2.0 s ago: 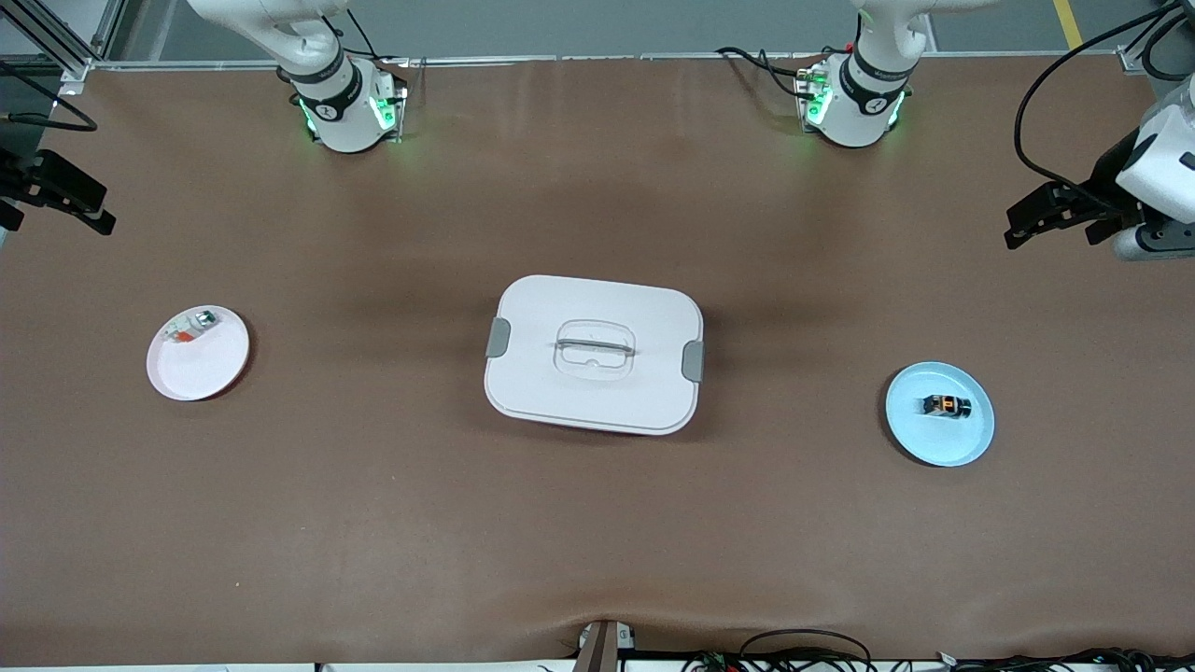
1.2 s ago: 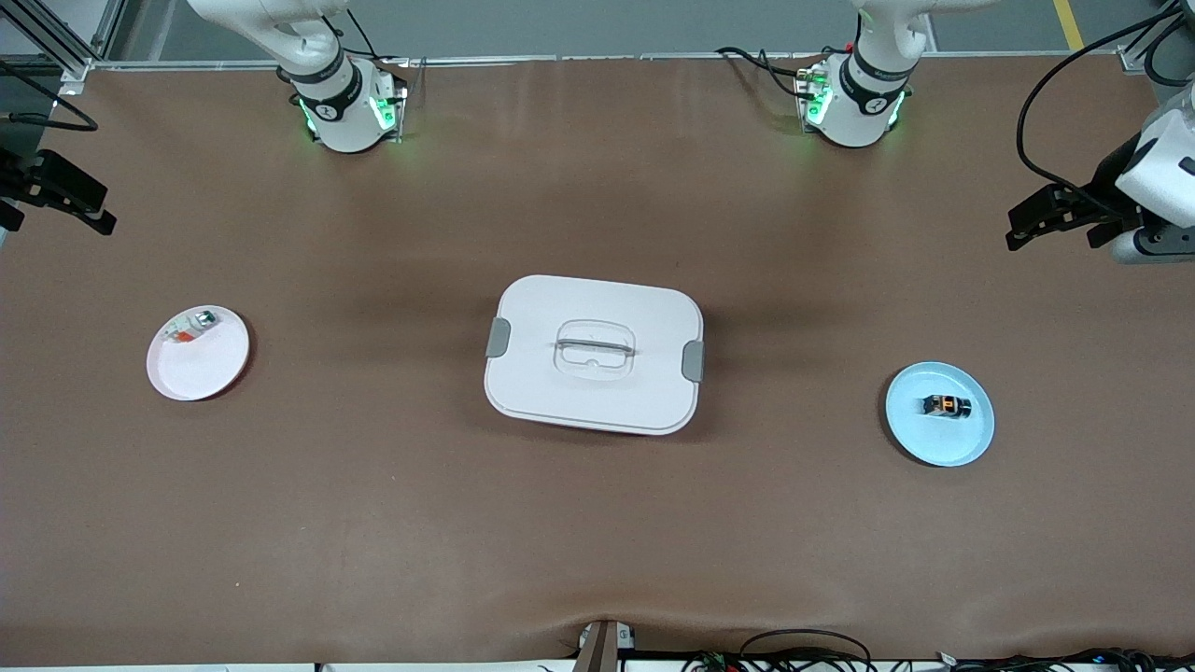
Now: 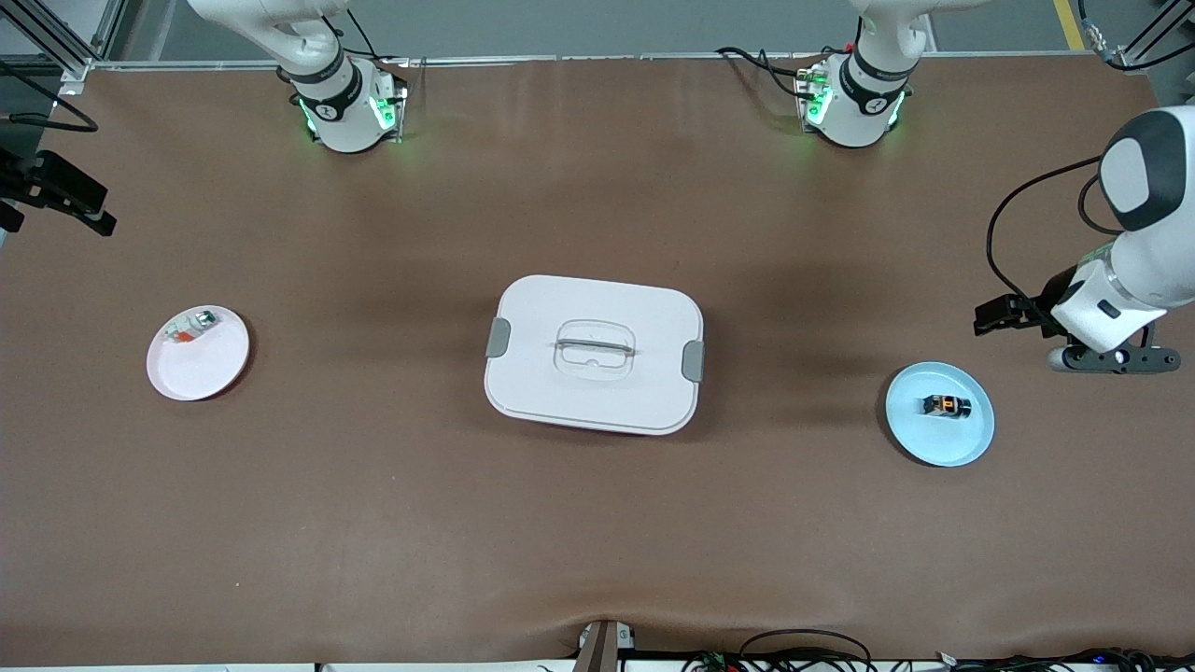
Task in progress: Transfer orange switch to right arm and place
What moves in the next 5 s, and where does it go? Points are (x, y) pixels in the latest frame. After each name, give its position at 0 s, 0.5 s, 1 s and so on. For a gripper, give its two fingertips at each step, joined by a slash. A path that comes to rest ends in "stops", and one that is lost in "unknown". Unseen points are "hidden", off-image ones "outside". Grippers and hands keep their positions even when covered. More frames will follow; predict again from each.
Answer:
robot's left gripper: (980, 331)/(1042, 332) (969, 364)/(1027, 368) (946, 394)/(999, 398) (939, 402)/(991, 407) (931, 400)/(982, 405) (925, 400)/(975, 405) (923, 405)/(972, 409) (924, 405)/(973, 409) (926, 406)/(972, 410) (931, 410)/(969, 413) (947, 414)/(986, 415)

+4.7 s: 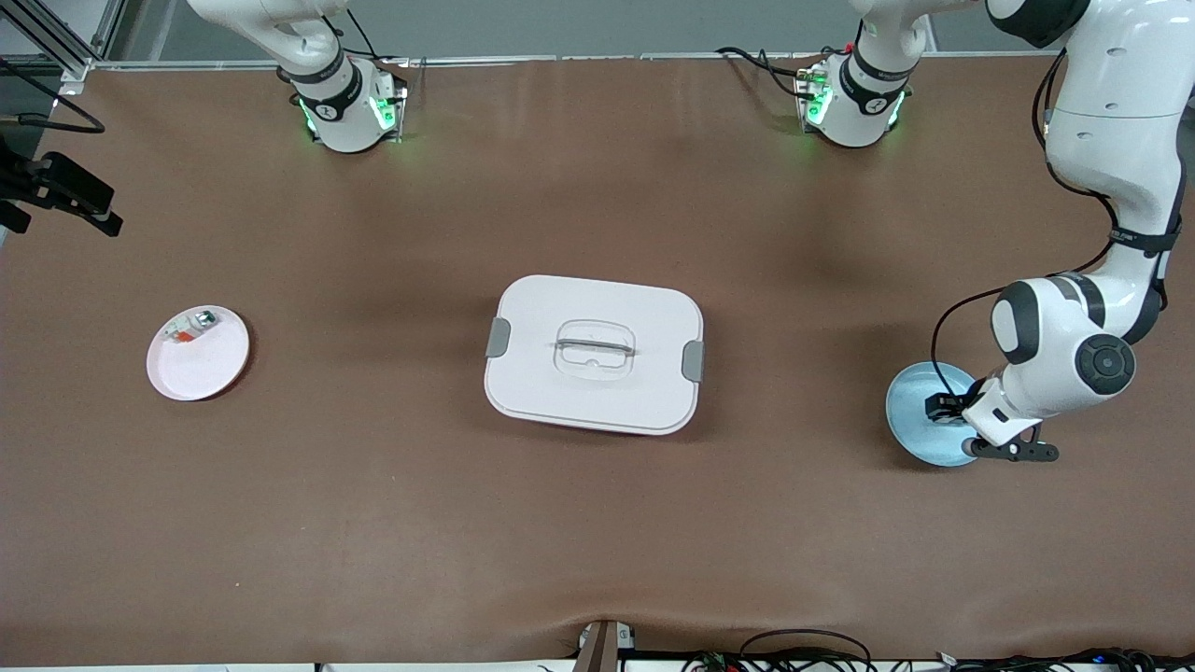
orange and black switch: (948, 407) (974, 388) hidden hidden hidden hidden (630, 239) (583, 249) (566, 256) stops
robot's left gripper: (933, 414)/(971, 417) (960, 403)/(1001, 404) (978, 338)/(1023, 334) (911, 295)/(956, 284) (803, 244)/(845, 226) (700, 243)/(731, 211) (615, 253)/(638, 216) (568, 268)/(584, 228) (553, 278)/(569, 238) stops
robot's right gripper: (30, 226)/(115, 228) (31, 226)/(115, 228) (32, 227)/(116, 229) (48, 226)/(131, 226) (143, 225)/(215, 221) (259, 248)/(319, 244) (379, 280)/(422, 272) (463, 278)/(507, 261) (470, 254)/(519, 220) (489, 250)/(539, 215) (519, 269)/(571, 237)

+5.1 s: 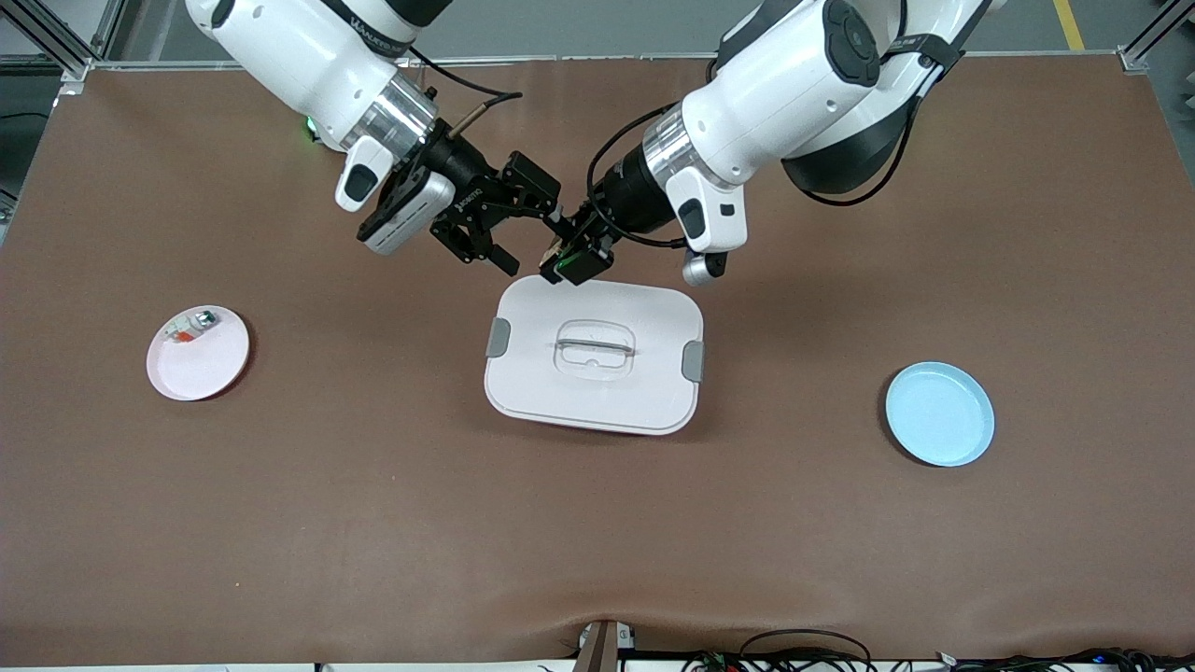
orange and black switch: (558, 256) (558, 256) (558, 256) (558, 256) (558, 256) (543, 265) (486, 293) (398, 314) (317, 308) (267, 312) (221, 317)
robot's left gripper: (547, 275)/(563, 235) (547, 275)/(563, 235) (546, 275)/(562, 235) (547, 276)/(563, 236) (547, 276)/(563, 236) (558, 284)/(577, 230) (619, 319)/(635, 261) (660, 356)/(673, 298) (705, 374)/(728, 324) (744, 368)/(792, 342) (815, 373)/(871, 364)
robot's right gripper: (519, 269)/(571, 237) (524, 267)/(574, 236) (532, 272)/(582, 241) (558, 271)/(585, 254) (562, 269)/(584, 255) (556, 274)/(579, 259) (471, 312)/(495, 296) (389, 326)/(413, 307) (305, 319)/(327, 298) (210, 332)/(228, 307) (197, 332)/(213, 307)

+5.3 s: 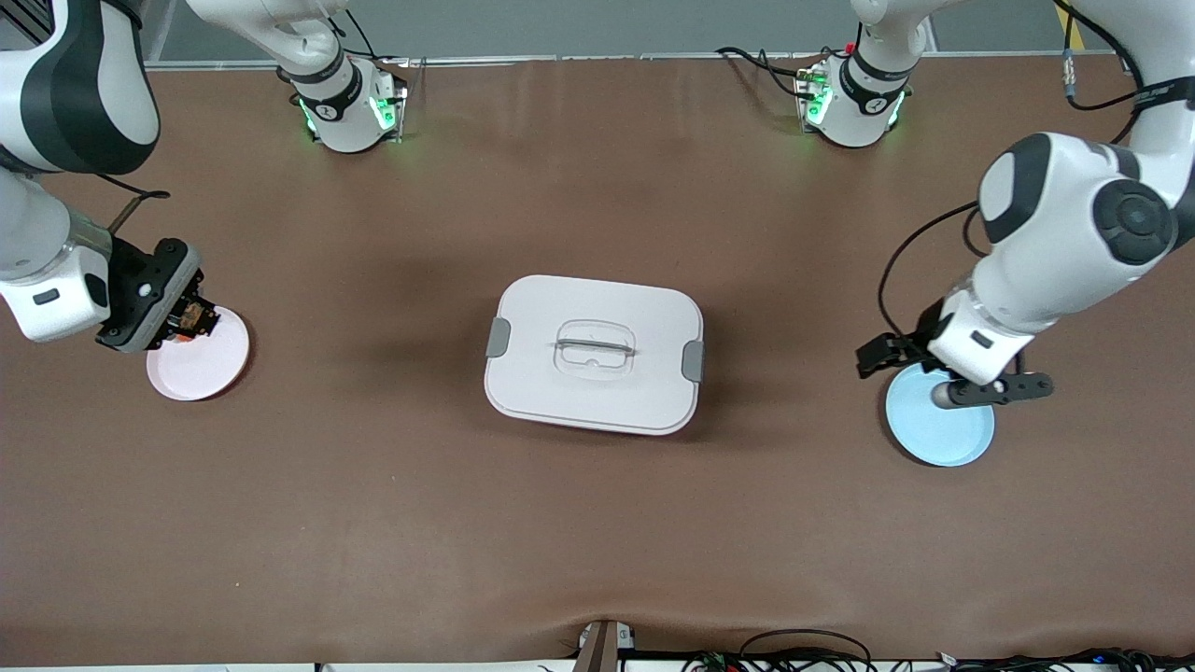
orange and black switch: (196, 319) (192, 317) (181, 315) (169, 316) (160, 324) (157, 333) (171, 343) (185, 353) (193, 357) (200, 360) (205, 362)
robot's left gripper: (865, 372)/(923, 367) (970, 365)/(1032, 360) (1022, 336)/(1089, 328) (1039, 319)/(1110, 310) (1036, 314)/(1109, 307) (1041, 314)/(1114, 306) (1044, 314)/(1117, 306) (1047, 293)/(1122, 285) (1040, 273)/(1115, 267) (1036, 262)/(1113, 257) (1036, 257)/(1113, 252)
robot's right gripper: (189, 332)/(205, 307) (185, 329)/(201, 303) (183, 317)/(198, 292) (163, 329)/(177, 306) (160, 333)/(169, 310) (154, 346)/(162, 325) (176, 352)/(183, 332) (191, 362)/(196, 343) (195, 363)/(200, 344) (200, 365)/(206, 346) (200, 378)/(208, 348)

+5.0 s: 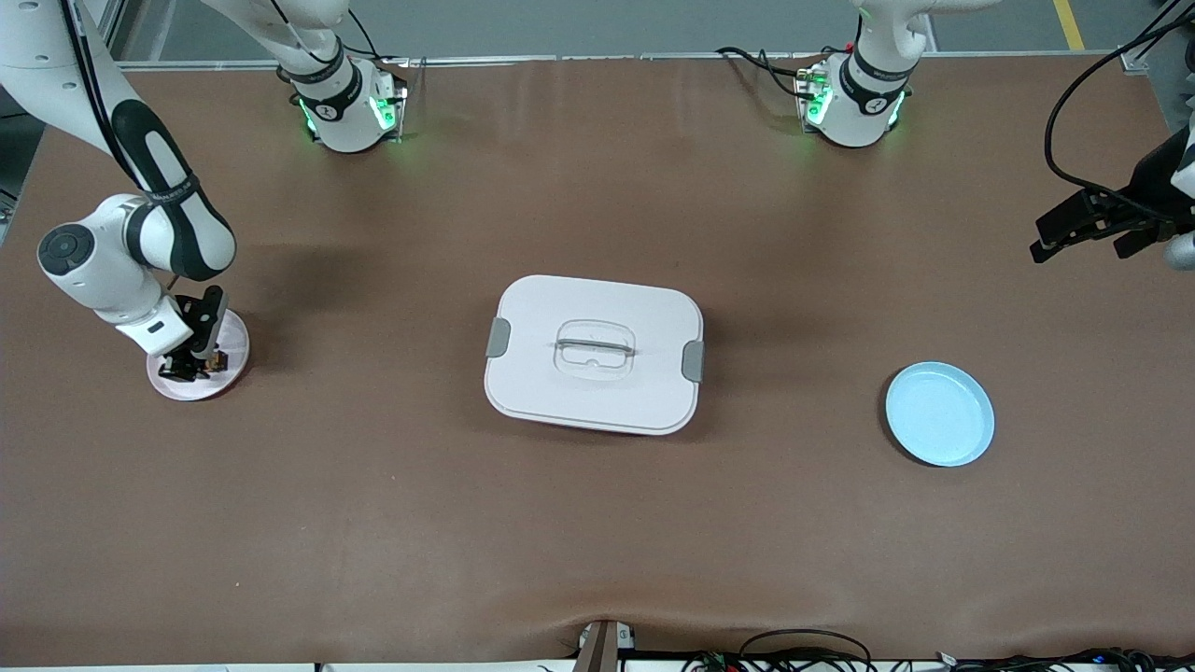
robot's right gripper: (200, 377)/(209, 348) (177, 381)/(192, 334) (136, 372)/(157, 321) (113, 354)/(150, 302) (105, 341)/(160, 299) (88, 321)/(159, 305) (59, 320)/(135, 314) (70, 303)/(142, 310) (62, 250)/(135, 258) (48, 209)/(122, 210) (49, 204)/(123, 203)

